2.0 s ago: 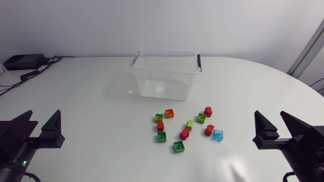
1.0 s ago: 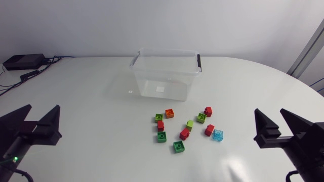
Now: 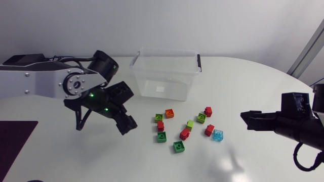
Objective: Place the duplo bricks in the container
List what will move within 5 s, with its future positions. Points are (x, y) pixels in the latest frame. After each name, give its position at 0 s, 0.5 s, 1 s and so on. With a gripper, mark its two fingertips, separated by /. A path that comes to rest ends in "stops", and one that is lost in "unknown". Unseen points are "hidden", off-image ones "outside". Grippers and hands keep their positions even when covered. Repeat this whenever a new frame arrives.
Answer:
dark green duplo brick: (161, 137) (161, 137) (161, 137) (162, 137) (161, 138) (160, 137) (159, 118) (157, 84) (156, 61) (156, 78) (156, 81)
translucent blue duplo brick: (218, 135) (218, 135) (218, 135) (218, 135) (218, 135) (218, 135) (218, 133) (218, 126) (215, 115) (201, 83) (189, 68)
robot's left gripper: (126, 116)/(136, 132) (149, 138)/(150, 160) (160, 132)/(160, 151) (159, 138)/(159, 153) (160, 138)/(161, 148) (157, 138)/(159, 146) (156, 124)/(157, 132) (156, 74)/(160, 80) (152, 59)/(157, 63) (145, 55)/(159, 64) (140, 76)/(153, 92)
robot's right gripper: (239, 115)/(262, 117) (235, 128)/(255, 122) (229, 140)/(244, 129) (230, 140)/(245, 128) (231, 143)/(245, 130) (219, 145)/(229, 131) (215, 145)/(222, 132) (219, 139)/(222, 133) (215, 124)/(219, 118) (201, 90)/(206, 85) (188, 68)/(193, 64)

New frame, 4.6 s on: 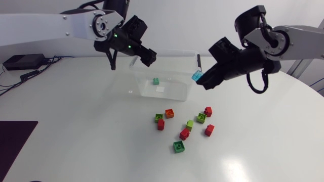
translucent blue duplo brick: (198, 76) (187, 66) (177, 71) (172, 89) stops
red duplo brick: (160, 124) (160, 124) (160, 124) (160, 125) (160, 125) (160, 125) (159, 128) (159, 118) (165, 90) (162, 84) (178, 97)
lime green duplo brick: (159, 118) (159, 118) (159, 118) (159, 118) hidden hidden (158, 120) (159, 111) (162, 83) (155, 79) (149, 87)
robot's left gripper: (142, 53)/(156, 63) (141, 86)/(153, 103) (156, 108)/(163, 129) (160, 123)/(160, 145) (162, 121)/(161, 140) (160, 124)/(159, 138) (158, 129)/(157, 136) (156, 128)/(156, 137) (166, 68)/(167, 76) (160, 65)/(165, 75) (155, 40)/(165, 55)
robot's right gripper: (197, 83)/(202, 79) (186, 66)/(191, 63) (178, 66)/(185, 61) (189, 75)/(203, 65) (197, 101)/(211, 87) (205, 121)/(217, 107) (210, 137)/(221, 123) (210, 138)/(221, 124) (211, 138)/(221, 124) (211, 142)/(222, 128) (210, 140)/(220, 126)

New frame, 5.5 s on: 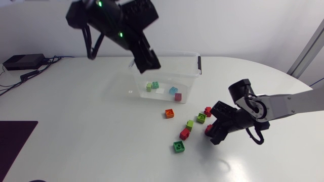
red duplo brick: (209, 130) (207, 107) (199, 83) (189, 65) hidden (182, 87) (182, 87) hidden (182, 87) stops
dark green duplo brick: (179, 147) (179, 147) (179, 147) (179, 147) (179, 147) hidden hidden hidden hidden (155, 88) (159, 89)
red duplo brick: (208, 112) (208, 112) (208, 112) (208, 112) (208, 112) (208, 112) (208, 112) (209, 112) (211, 110) (206, 96) (200, 67)
robot's left gripper: (149, 52)/(160, 73) (163, 111)/(167, 134) (170, 128)/(174, 152) (172, 133)/(176, 156) (173, 138)/(177, 162) (178, 138)/(182, 157) (177, 148)/(178, 156) (177, 126)/(179, 135) (162, 61)/(167, 67) (152, 56)/(161, 64) (142, 46)/(159, 60)
robot's right gripper: (206, 136)/(212, 128) (206, 118)/(211, 113) (196, 78)/(201, 74) (187, 69)/(192, 66) (199, 70)/(214, 62) (214, 105)/(228, 97) (206, 114)/(220, 106) (204, 112)/(216, 106) (207, 114)/(211, 112) (204, 98)/(208, 96) (197, 65)/(202, 63)

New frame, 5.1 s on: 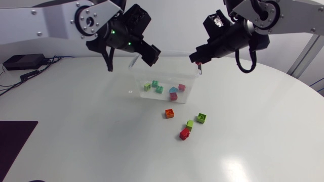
red duplo brick: (174, 96) (174, 96) hidden hidden hidden hidden hidden hidden (166, 95) hidden hidden
red duplo brick: (199, 60) (185, 67) (183, 90) (183, 90) (183, 90) (183, 90) hidden (183, 90) stops
orange duplo brick: (170, 113) (170, 113) hidden hidden hidden hidden (171, 113) (172, 84) (163, 60) (157, 68) (156, 83)
robot's left gripper: (142, 46)/(159, 60) (153, 91)/(163, 111) (165, 102)/(173, 120) (165, 107)/(172, 123) (165, 109)/(172, 123) (168, 113)/(172, 121) (165, 122)/(168, 127) (169, 78)/(173, 84) (162, 47)/(167, 51) (153, 47)/(168, 59) (165, 74)/(179, 92)
robot's right gripper: (195, 61)/(200, 59) (182, 65)/(189, 63) (192, 67)/(208, 61) (207, 93)/(224, 87) (210, 114)/(225, 106) (208, 117)/(222, 108) (206, 121)/(220, 113) (206, 123)/(220, 114) (200, 123)/(213, 113) (196, 122)/(207, 112) (200, 120)/(204, 116)

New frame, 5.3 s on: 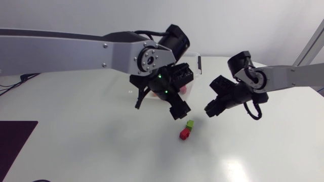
lime green duplo brick: (209, 109) (217, 94) (225, 78) (230, 65) (220, 58) (200, 62) (192, 74) (184, 87) (179, 95) stops
red duplo brick: (185, 134) (185, 134) (185, 134) (185, 135) (184, 136) hidden hidden hidden (151, 86) (150, 87) (148, 88)
lime green duplo brick: (189, 125) hidden hidden hidden hidden (189, 125) (189, 125) (189, 125) (189, 122) (189, 115) (189, 107)
robot's left gripper: (170, 97)/(182, 117) (172, 123)/(184, 141) (176, 131)/(188, 148) (180, 137)/(186, 147) (177, 127)/(180, 131) (157, 76)/(162, 80) (152, 48)/(157, 51) (147, 55)/(161, 62) (141, 42)/(160, 52) (124, 47)/(146, 59) (101, 59)/(125, 73)
robot's right gripper: (207, 111)/(211, 108) (210, 98)/(215, 95) (220, 79)/(226, 77) (228, 68)/(235, 67) (215, 58)/(222, 57) (189, 57)/(195, 56) (183, 64)/(197, 59) (188, 106)/(201, 93) (186, 126)/(196, 113) (187, 130)/(192, 123) (188, 111)/(192, 105)

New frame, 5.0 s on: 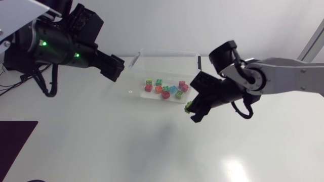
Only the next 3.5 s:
lime green duplo brick: (189, 107) (186, 60) (180, 91) (173, 97) stops
robot's left gripper: (101, 59)/(125, 73) (77, 63)/(104, 78) (50, 63)/(82, 77) (20, 62)/(57, 75) outside/(40, 80) outside/(30, 84) (17, 97)/(53, 101) (41, 112)/(70, 114)
robot's right gripper: (188, 111)/(192, 105) (185, 62)/(191, 58) (178, 64)/(189, 57) (215, 47)/(240, 36) (265, 59)/(302, 49) (287, 88)/outside (270, 103)/(306, 99) (256, 112)/(285, 111)

